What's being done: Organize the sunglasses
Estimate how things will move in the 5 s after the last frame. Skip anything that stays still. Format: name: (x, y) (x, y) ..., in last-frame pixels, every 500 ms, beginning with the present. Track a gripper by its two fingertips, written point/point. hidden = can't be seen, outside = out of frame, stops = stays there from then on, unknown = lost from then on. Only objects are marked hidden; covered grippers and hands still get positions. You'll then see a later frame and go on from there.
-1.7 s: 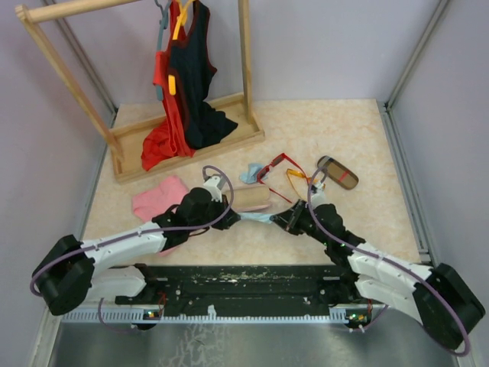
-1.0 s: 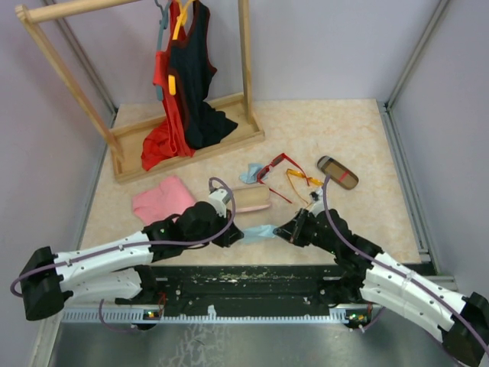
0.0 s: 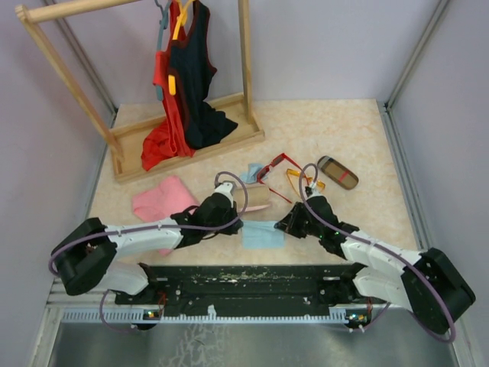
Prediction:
robot's left gripper: (241, 223)/(241, 223) (242, 218)/(242, 218) (243, 229)/(243, 229) (245, 235)/(245, 235) (245, 240)/(245, 240) (245, 241)/(245, 241) (234, 236)/(246, 239) (235, 229)/(246, 231) (240, 231)/(250, 232) (244, 230)/(254, 230) (249, 229)/(249, 229)
robot's right gripper: (276, 225)/(276, 225) (275, 218)/(275, 218) (278, 228)/(278, 228) (279, 232)/(280, 232) (279, 236)/(280, 236) (279, 236)/(281, 236) (283, 227)/(293, 229) (286, 228)/(296, 229) stops

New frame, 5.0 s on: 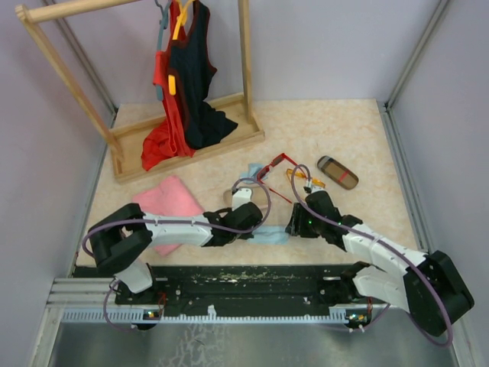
robot's left gripper: (249, 229)/(249, 229) (248, 230)/(248, 230) (243, 229)/(254, 231) (246, 227)/(255, 229) (247, 228)/(254, 229) (252, 230)/(252, 230) (252, 231)/(252, 231) (246, 235)/(246, 235) (243, 232)/(243, 232) (236, 232)/(248, 234) (238, 236)/(251, 238)
robot's right gripper: (287, 229)/(297, 230) (282, 227)/(293, 227) (281, 226)/(289, 226) (282, 227)/(289, 227) (282, 227)/(289, 227) (282, 227)/(289, 227) (285, 228)/(286, 228) (281, 222)/(282, 222) (282, 222)/(282, 222) (287, 228)/(287, 228) (287, 227)/(289, 227)

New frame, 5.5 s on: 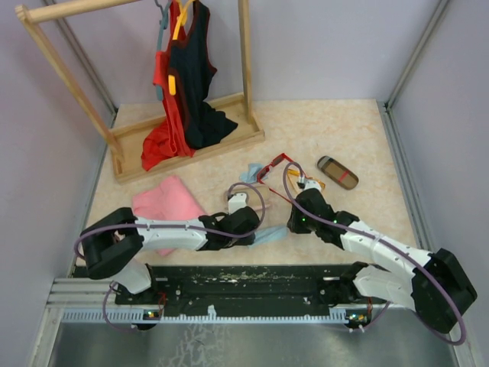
flat light blue cleaning cloth: (267, 236) (266, 233) (264, 231) (262, 229) (262, 229) (261, 228) (258, 219) (255, 212) (252, 206) (251, 203) (250, 201)
robot's left gripper: (248, 236)/(254, 236) (249, 233)/(249, 233) (246, 226)/(246, 226) (246, 226)/(246, 226) (246, 226)/(246, 226) (247, 226)/(247, 226) (246, 216)/(246, 216) (241, 209)/(241, 209) (237, 201)/(237, 201) (234, 199)/(234, 199) (233, 199)/(233, 199)
robot's right gripper: (288, 224)/(290, 224) (286, 222)/(295, 222) (277, 220)/(286, 220) (273, 218)/(283, 217) (271, 221)/(280, 220) (271, 219)/(272, 219) (271, 214)/(271, 214) (274, 201)/(275, 201) (266, 193)/(266, 193) (263, 192)/(263, 192) (262, 192)/(262, 192)

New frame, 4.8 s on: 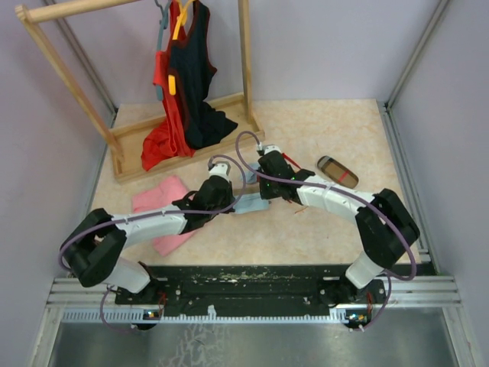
flat light blue cleaning cloth: (251, 203) (249, 199) (249, 198) (249, 197) (248, 197) (247, 197) (247, 197) (246, 195) stops
robot's left gripper: (233, 199)/(233, 199) (233, 195)/(233, 195) (231, 194)/(231, 194) (232, 192)/(232, 192) (231, 192)/(231, 192) (231, 192)/(231, 192) (231, 192)/(231, 192) (229, 192)/(231, 192) (226, 191)/(231, 192) stops
robot's right gripper: (262, 192)/(262, 192) (260, 187)/(260, 187) (260, 188)/(260, 188) (260, 187)/(260, 187) (260, 187)/(260, 187) (260, 187)/(260, 187) (260, 186)/(260, 186) (260, 184)/(260, 184) (259, 184)/(263, 183) (257, 181)/(265, 179) (263, 191)/(271, 189)

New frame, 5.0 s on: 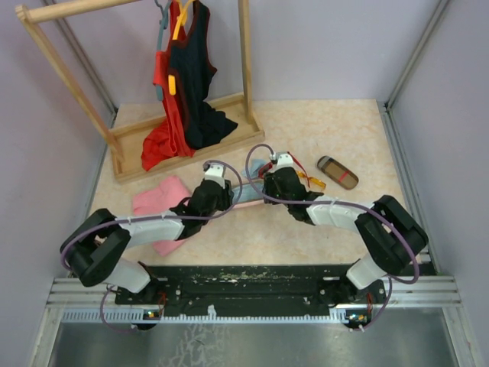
flat light blue cleaning cloth: (247, 193) (248, 193) (247, 193) (247, 193) (244, 193) (244, 195) (246, 195) (247, 196) (248, 196) (248, 196) (255, 207)
pink glasses case: (248, 194) (248, 194) (247, 195) (247, 195) (244, 195) (242, 196) (243, 197) (244, 197) (244, 197) (245, 196) (252, 206)
robot's left gripper: (222, 191)/(232, 192) (217, 194)/(227, 194) (204, 208)/(213, 208) (200, 215)/(210, 214) (200, 215)/(210, 214) (200, 215)/(210, 213) (203, 211)/(213, 210) (203, 210)/(213, 209) (203, 210)/(213, 209) (202, 210)/(213, 209) (206, 210)/(217, 210)
robot's right gripper: (264, 191)/(272, 190) (270, 190)/(277, 189) (266, 189)/(272, 188) (266, 195)/(272, 194) (261, 200)/(267, 199) (253, 208)/(261, 206) (253, 184)/(260, 181) (250, 185)/(256, 180) (250, 185)/(256, 182) (254, 187)/(255, 187) (263, 201)/(264, 201)

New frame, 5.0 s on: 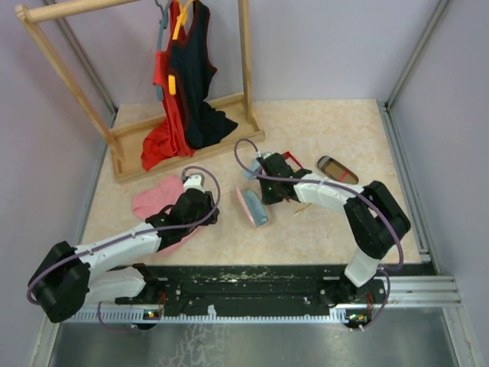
robot's left gripper: (207, 210)/(217, 210) (221, 211)/(231, 211) (227, 208)/(237, 208) (231, 203)/(241, 204) (231, 204)/(241, 205) (229, 202)/(239, 203) (225, 206)/(234, 207) (220, 210)/(230, 210) (213, 207)/(224, 208) (210, 205)/(221, 206) (210, 204)/(221, 205)
robot's right gripper: (263, 201)/(264, 201) (264, 211)/(265, 211) (259, 206)/(264, 207) (264, 206)/(272, 206) (266, 202)/(277, 201) (274, 196)/(285, 196) (275, 196)/(286, 195) (280, 198)/(291, 197) (292, 188)/(304, 189) (312, 189)/(323, 191) (314, 192)/(325, 197)

